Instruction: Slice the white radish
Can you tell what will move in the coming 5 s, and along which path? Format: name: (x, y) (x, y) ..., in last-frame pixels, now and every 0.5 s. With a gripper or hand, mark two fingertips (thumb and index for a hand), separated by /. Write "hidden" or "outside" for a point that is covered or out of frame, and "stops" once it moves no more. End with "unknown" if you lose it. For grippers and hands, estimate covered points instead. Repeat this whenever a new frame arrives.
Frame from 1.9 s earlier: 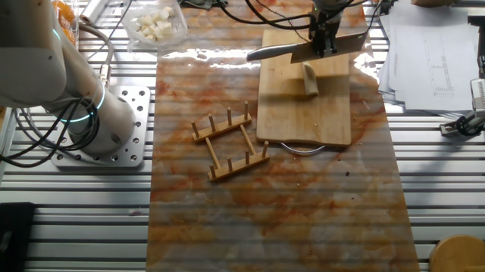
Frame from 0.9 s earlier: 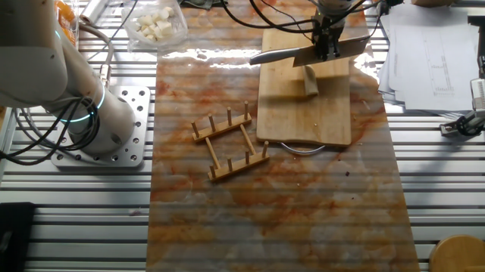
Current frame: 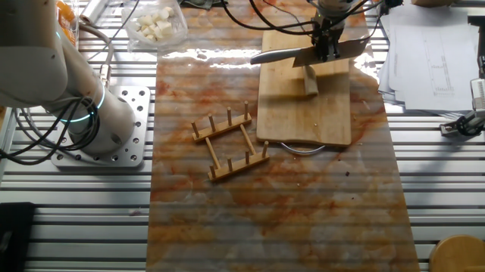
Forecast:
gripper: (318, 61)/(318, 62) (317, 62)/(318, 62) (315, 65)/(315, 65) (315, 65)/(315, 66) (316, 65)/(316, 65) (310, 69)/(310, 69) (315, 68)/(315, 68) (316, 67)/(317, 67) (316, 63)/(316, 63) stops

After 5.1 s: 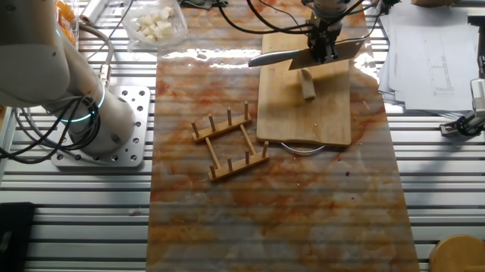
gripper: (315, 63)/(315, 63) (313, 65)/(314, 65) (314, 68)/(314, 69) (321, 64)/(321, 64) (324, 56)/(324, 57) (319, 64)/(319, 64) (315, 66)/(315, 66) (312, 68)/(312, 68) (317, 70)/(317, 70) (320, 68)/(320, 69) (324, 61)/(324, 61)

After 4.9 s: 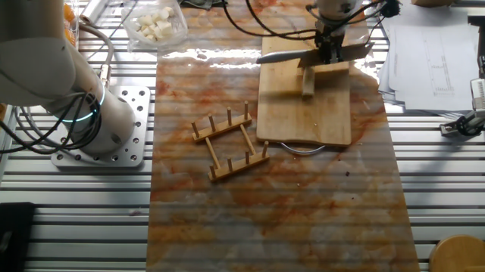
gripper: (324, 61)/(324, 62) (328, 60)/(328, 61) (320, 68)/(320, 68) (318, 67)/(318, 67) (317, 68)/(317, 68) (317, 68)/(317, 69) (317, 69)/(317, 69) (317, 70)/(317, 70) (318, 70)/(318, 70) stops

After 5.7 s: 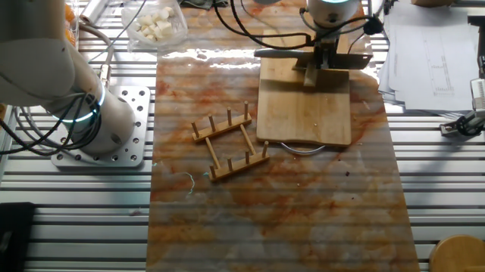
steel cleaver: (315, 59) (313, 56) (313, 52) (313, 47) (309, 50) (305, 53) (305, 52) (305, 52) (305, 53) (311, 53) (313, 52)
human hand: outside outside outside outside outside outside (290, 45)/(280, 48) (276, 30)/(268, 35) outside outside outside
gripper: (321, 65)/(321, 66) (317, 62)/(317, 62) (319, 55)/(320, 55) (312, 61)/(312, 61) (310, 60)/(310, 60) (309, 60)/(309, 60) (308, 60)/(308, 60) (308, 60)/(308, 60) (309, 61)/(309, 61) (317, 61)/(317, 61) (318, 60)/(318, 61)

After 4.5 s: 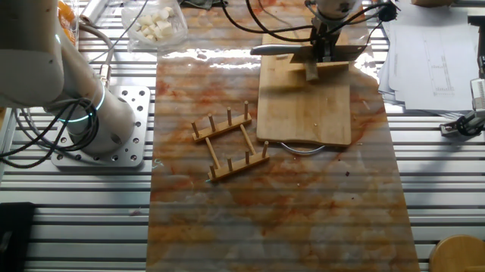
steel cleaver: (311, 53) (313, 52) (316, 51) (316, 52) (302, 70) (300, 75) (301, 76) (303, 74) (306, 71) (309, 69) (306, 72)
white radish stick: (311, 66) (312, 66) (314, 65) (314, 66) (302, 83) (300, 89) (301, 90) stops
gripper: (316, 60)/(316, 61) (318, 60)/(318, 61) (322, 55)/(322, 56) (318, 63)/(318, 63) (307, 77)/(307, 77) (305, 83)/(305, 83) (308, 82)/(308, 82) (310, 80)/(310, 80) (314, 77)/(314, 78) (315, 72)/(315, 72) (310, 78)/(311, 78)

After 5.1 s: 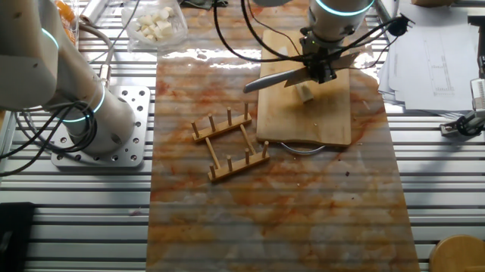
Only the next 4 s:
steel cleaver: (305, 73) (305, 76) (313, 73) (313, 73) (308, 73) (300, 74) (305, 77) (312, 73) (316, 66)
gripper: (311, 78)/(311, 78) (312, 81)/(312, 81) (319, 78)/(319, 78) (319, 78)/(319, 78) (318, 78)/(318, 78) (305, 80)/(305, 80) (311, 81)/(311, 82) (320, 79)/(321, 80) (325, 70)/(325, 70)

